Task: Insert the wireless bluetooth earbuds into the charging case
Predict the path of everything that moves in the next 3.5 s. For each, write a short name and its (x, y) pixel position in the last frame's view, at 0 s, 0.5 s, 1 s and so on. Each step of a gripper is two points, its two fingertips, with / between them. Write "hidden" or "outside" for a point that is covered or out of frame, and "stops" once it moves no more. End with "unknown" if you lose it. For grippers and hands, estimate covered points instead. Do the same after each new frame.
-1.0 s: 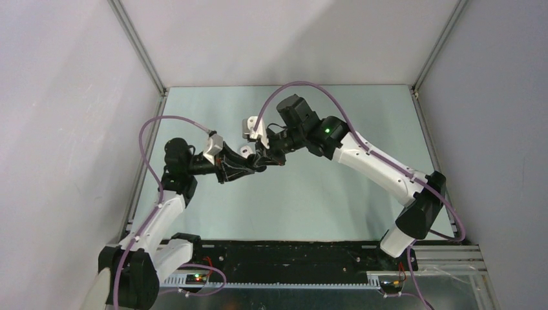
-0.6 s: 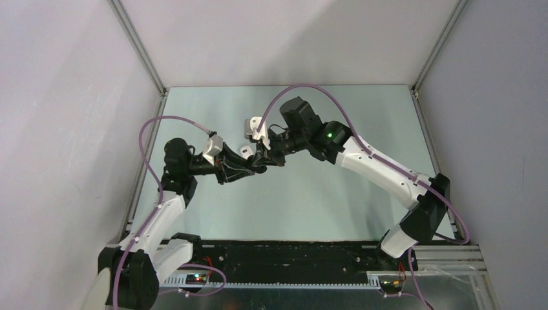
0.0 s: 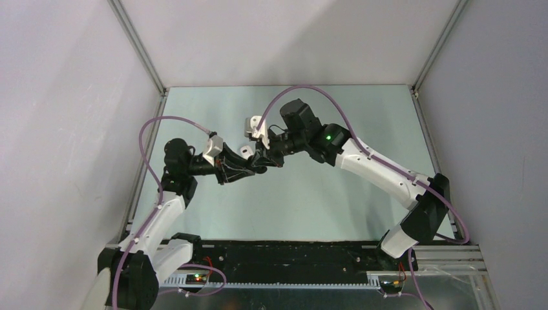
black earbud charging case: (258, 164) (258, 164) (258, 162) (256, 151) (258, 147) (271, 153) (276, 157) (274, 158)
robot's left gripper: (255, 167)/(255, 172) (255, 166)/(255, 171) (255, 165)/(255, 170) (254, 152)/(255, 155) (255, 150)/(257, 150) (272, 152)/(275, 149) (265, 162)/(279, 153) (220, 105)/(244, 103)
robot's right gripper: (251, 164)/(251, 163) (255, 165)/(255, 155) (260, 169)/(262, 146) (259, 176)/(262, 150) (300, 155)/(315, 139) (334, 145)/(354, 133) (332, 150)/(350, 138) (332, 132)/(354, 123)

